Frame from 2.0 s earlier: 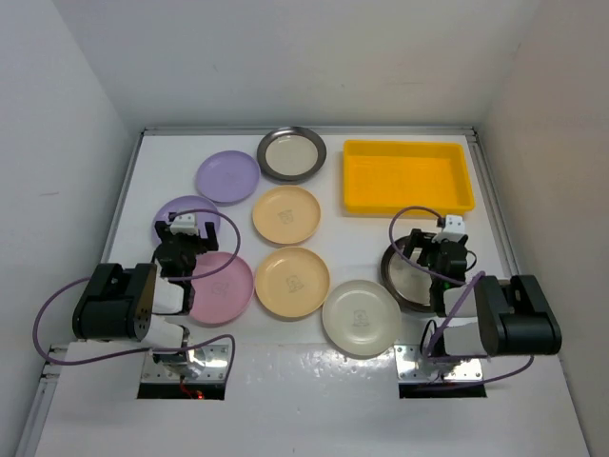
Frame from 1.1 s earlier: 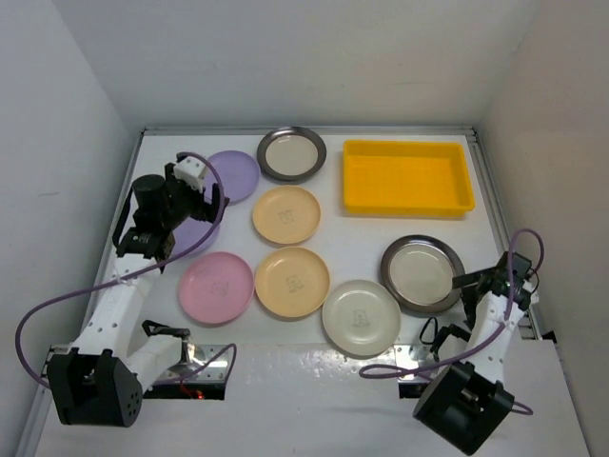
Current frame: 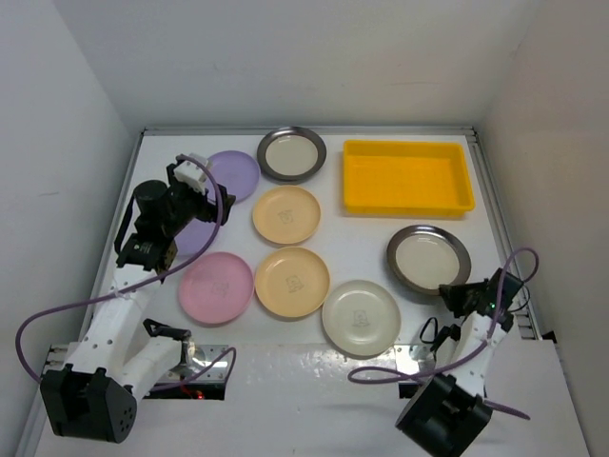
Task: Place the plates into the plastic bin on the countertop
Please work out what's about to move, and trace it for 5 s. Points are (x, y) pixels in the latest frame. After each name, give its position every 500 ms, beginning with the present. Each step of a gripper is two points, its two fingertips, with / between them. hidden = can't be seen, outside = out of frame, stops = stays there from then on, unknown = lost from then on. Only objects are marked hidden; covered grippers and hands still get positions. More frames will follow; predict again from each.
yellow plastic bin: (407, 177) (407, 177) (407, 177) (407, 177) (408, 178) (420, 194) (426, 196) stops
metal-rimmed plate: (428, 259) (468, 258) (439, 191) (404, 180) (403, 181) (417, 196) (422, 197) (422, 197) (422, 197) (420, 199) (418, 201)
robot's left gripper: (205, 181)/(235, 196) (206, 179)/(236, 193) (207, 183)/(237, 197) (203, 184)/(233, 197) (204, 186)/(234, 199) (202, 185)/(233, 198) (203, 185)/(233, 199) (203, 187)/(233, 200) (228, 141)/(253, 150) (243, 133)/(264, 136) (252, 145)/(267, 146)
robot's right gripper: (442, 289)/(442, 292) (481, 276)/(481, 278) (469, 206)/(469, 208) (426, 184)/(427, 185) (432, 197)/(435, 201) (464, 225)/(467, 229) (465, 198)/(472, 200) (352, 172)/(367, 172) (358, 204)/(368, 203) (362, 203)/(365, 203) (358, 218)/(369, 216)

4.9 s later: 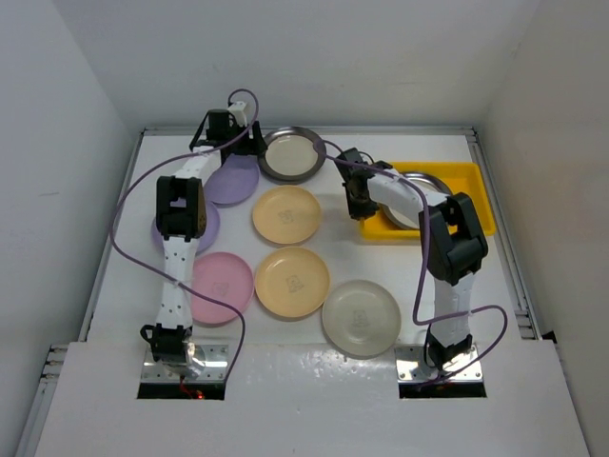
metal-rimmed plate: (291, 154) (292, 155) (295, 155) (296, 147) (313, 173) (307, 199) (305, 209) (336, 196) (423, 182) (419, 191) (415, 194)
robot's left gripper: (249, 146)/(267, 147) (258, 145)/(270, 147) (273, 150)/(273, 150) (280, 134)/(280, 134) (303, 129)/(303, 129) (312, 167)/(312, 167) (311, 169)/(311, 169) (303, 152)/(310, 176) (240, 131)/(265, 152) (221, 175)/(246, 191) (223, 174)/(248, 190)
robot's right gripper: (360, 218)/(366, 217) (358, 214)/(371, 212) (357, 207)/(388, 205) (365, 189)/(392, 189) (367, 176)/(392, 171) (340, 200)/(352, 194) (335, 204)/(340, 201) (338, 204)/(339, 204) (436, 200)/(437, 202) (431, 202)/(439, 215) (429, 210)/(448, 223)

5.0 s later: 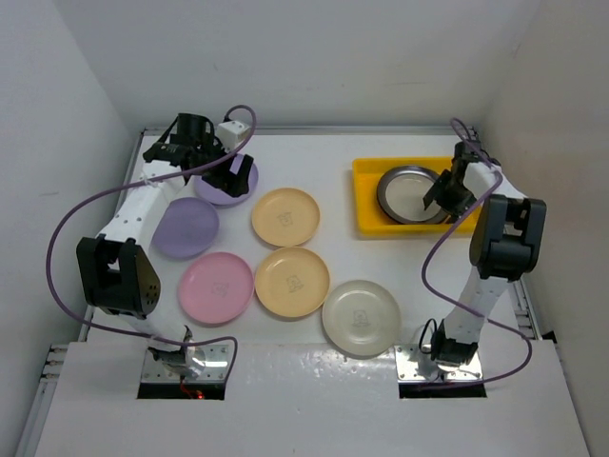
cream plate: (362, 318) (362, 318) (361, 306) (376, 252) (416, 195) stops
light orange plate: (292, 282) (292, 282) (289, 281) (285, 280) (285, 280) (285, 280) (305, 262) (374, 196) (412, 180) (418, 191) (418, 191)
robot's left gripper: (223, 174)/(248, 190) (211, 191)/(217, 194) (176, 228)/(196, 235) (173, 220)/(195, 228) (174, 215)/(196, 224) (169, 208)/(194, 217) (147, 246)/(171, 250) (133, 240)/(158, 243) (127, 234)/(152, 233) (127, 242)/(151, 238) (155, 233)/(158, 232)
robot's right gripper: (429, 210)/(448, 223) (391, 222)/(400, 224) (400, 320)/(401, 321) (429, 207)/(430, 207) (446, 205)/(449, 207) (402, 204)/(427, 209) (320, 277)/(327, 274) (354, 226)/(355, 226) (454, 202)/(455, 203) (436, 200)/(457, 211) (433, 189)/(463, 198)

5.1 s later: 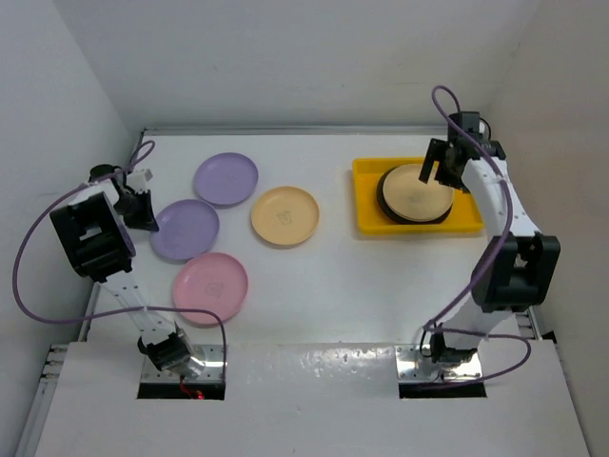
purple plate: (185, 229) (203, 189) (250, 182) (283, 174) (430, 168) (420, 186) stops
light orange plate: (285, 216) (285, 216) (285, 216) (285, 216) (285, 216) (285, 216) (286, 216) (290, 212) (357, 196) (436, 178) (419, 188)
robot's left gripper: (158, 229)/(158, 229) (177, 163)/(177, 163) (224, 165)/(224, 165) (217, 160)/(239, 173) (189, 167)/(215, 173) (185, 172)/(212, 176) (180, 178)/(206, 182) (150, 216)/(179, 218) (163, 236)/(187, 244) (185, 255)/(204, 265) (185, 258)/(204, 269)
robot's right gripper: (428, 182)/(462, 190) (295, 191)/(327, 176) (283, 182)/(297, 176) (312, 172)/(313, 172) (456, 188)/(457, 189) (435, 195)/(455, 208) (383, 173)/(411, 178) (315, 212)/(328, 211) (339, 191)/(340, 191) (467, 194)/(468, 194) (442, 198)/(467, 210)

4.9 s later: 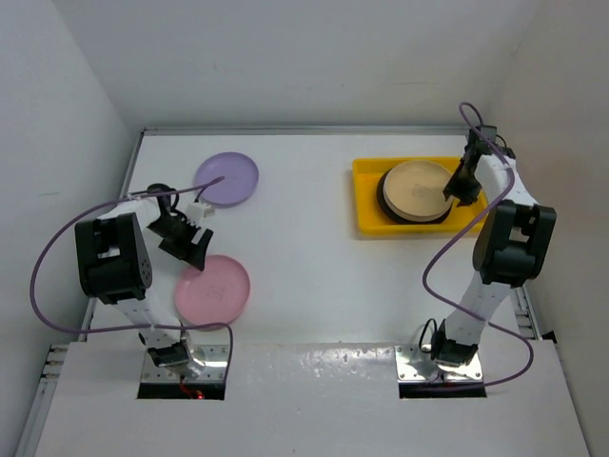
pink plate: (212, 290) (209, 286) (244, 253) (259, 239) (262, 231) (397, 174) (417, 183) stops
purple plate: (226, 179) (226, 179) (226, 179) (226, 179) (226, 179) (226, 179) (226, 179) (226, 179) (226, 179) (241, 187) (281, 201)
robot's left gripper: (184, 259)/(204, 269) (191, 260)/(198, 265) (221, 235)/(221, 235) (237, 217)/(237, 217) (235, 213)/(239, 217) (201, 185)/(224, 193) (198, 194)/(222, 200) (182, 196)/(207, 199) (186, 186)/(202, 184) (217, 183)/(217, 183) (261, 176)/(261, 176)
robot's right gripper: (449, 200)/(458, 205) (416, 185)/(449, 191) (292, 235)/(315, 223) (287, 222)/(298, 218) (295, 220)/(296, 219) (428, 175)/(429, 176) (436, 196)/(451, 208) (388, 154)/(416, 164) (294, 172)/(317, 179) (315, 177)/(340, 179) (307, 206)/(328, 198)

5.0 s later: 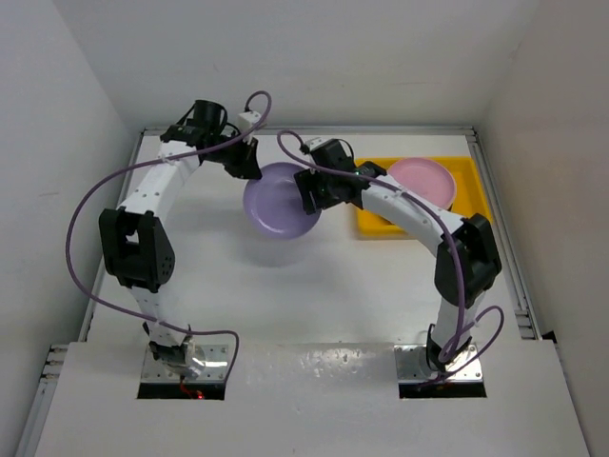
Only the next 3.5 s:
purple plate: (282, 201) (284, 211) (337, 176) (423, 174) (420, 183) stops
robot's left gripper: (261, 176)/(261, 176) (264, 187)/(264, 187) (250, 177)/(267, 190) (225, 174)/(246, 184) (223, 179)/(244, 188) (221, 183)/(242, 193) (199, 251)/(221, 272) (190, 251)/(214, 275)
robot's right gripper: (307, 206)/(328, 198) (320, 214)/(324, 213) (365, 191)/(366, 191) (450, 198)/(451, 198) (438, 194)/(454, 212) (458, 192)/(486, 219) (421, 282)/(442, 311) (418, 276)/(440, 303)

